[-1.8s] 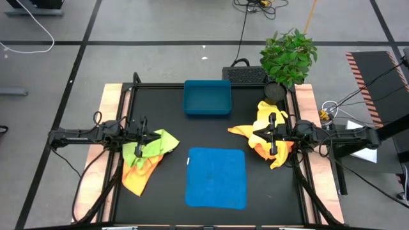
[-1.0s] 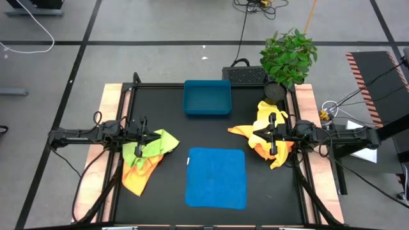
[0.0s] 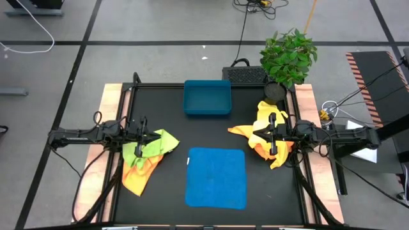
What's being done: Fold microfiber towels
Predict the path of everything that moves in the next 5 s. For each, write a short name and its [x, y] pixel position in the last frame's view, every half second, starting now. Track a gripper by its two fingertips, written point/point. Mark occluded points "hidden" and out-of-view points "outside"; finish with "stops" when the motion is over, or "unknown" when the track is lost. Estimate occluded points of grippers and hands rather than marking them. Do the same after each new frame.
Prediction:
right gripper: [253, 132]/[253, 133] [253, 132]/[253, 133] [253, 132]/[253, 133] [253, 131]/[253, 132] [254, 131]/[254, 133] [251, 137]/[251, 139] [243, 146]/[244, 149] [242, 148]/[244, 153] [241, 148]/[242, 154] stops

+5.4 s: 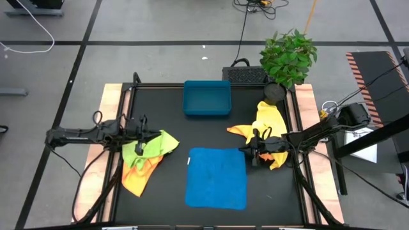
blue microfiber towel: [216, 178] [217, 178] [217, 177] [217, 177] [217, 177] [217, 177] [214, 172] [211, 165] [210, 167] [210, 171] [210, 175]
left gripper: [161, 134]/[161, 132] [173, 142]/[174, 133] [190, 153]/[192, 142] [193, 158]/[196, 152] [194, 155]/[195, 153] [193, 153]/[194, 151] [189, 147]/[190, 145] [187, 142]/[188, 140] [185, 153]/[186, 151] [184, 168]/[185, 166] [184, 180]/[185, 177]
right gripper: [238, 148]/[238, 150] [238, 147]/[238, 149] [238, 147]/[238, 149] [238, 147]/[238, 149] [238, 147]/[238, 149] [238, 147]/[238, 149] [237, 144]/[237, 146] [235, 141]/[235, 142] [234, 148]/[234, 149] [234, 164]/[235, 165] [234, 176]/[235, 178]

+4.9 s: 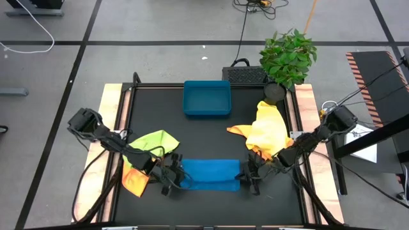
left gripper: [183, 180]/[184, 178] [188, 181]/[189, 177] [193, 182]/[194, 176] [199, 180]/[201, 172] [204, 175]/[205, 168] [204, 175]/[205, 168] [203, 177]/[204, 170] [201, 181]/[202, 174] stops
right gripper: [235, 177]/[235, 178] [234, 174]/[235, 178] [234, 172]/[234, 178] [235, 173]/[236, 181] [239, 177]/[240, 185] [240, 178]/[241, 186] [239, 181]/[240, 188] [239, 182]/[239, 189] [239, 183]/[240, 187] [240, 182]/[240, 185] [240, 179]/[241, 181]

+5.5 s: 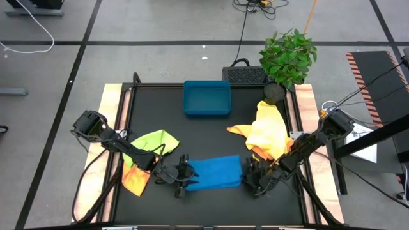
blue microfiber towel: [212, 173] [213, 173] [213, 173] [213, 173] [214, 173] [216, 173] [217, 173] [217, 170] [216, 164] [216, 160] [216, 160]
left gripper: [199, 183]/[199, 176] [200, 179]/[200, 172] [199, 180]/[200, 174] [196, 189]/[197, 182] [194, 185]/[195, 178] [197, 176]/[197, 169] [196, 174]/[196, 168] [194, 171]/[195, 165] [194, 158]/[195, 154] [199, 157]/[200, 153] [212, 174]/[213, 168]
right gripper: [240, 176]/[241, 178] [242, 176]/[243, 181] [240, 170]/[241, 176] [235, 160]/[236, 166] [238, 168]/[239, 171] [242, 179]/[243, 181] [243, 177]/[243, 179] [239, 168]/[240, 171] [232, 158]/[233, 163] [226, 149]/[228, 155] [224, 142]/[225, 149]

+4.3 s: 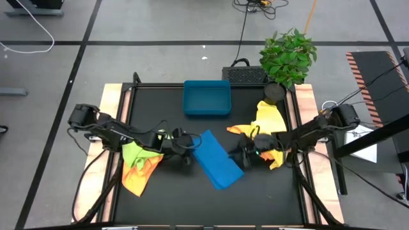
blue microfiber towel: [216, 160] [216, 160] [214, 161] [209, 164] [204, 167] stops
left gripper: [194, 150]/[195, 147] [207, 167]/[208, 162] [211, 176]/[212, 170] [201, 175]/[201, 168] [190, 173]/[191, 166] [190, 165]/[189, 158] [192, 162]/[191, 155] [195, 152]/[194, 144] [198, 144]/[197, 134] [199, 148]/[200, 138] [197, 149]/[198, 142]
right gripper: [228, 152]/[229, 158] [225, 145]/[226, 152] [222, 140]/[222, 148] [218, 138]/[218, 146] [214, 137]/[213, 144] [207, 135]/[205, 140] [207, 139]/[206, 141] [205, 140]/[205, 142] [206, 144]/[206, 146] [207, 146]/[207, 148] [210, 144]/[210, 146]

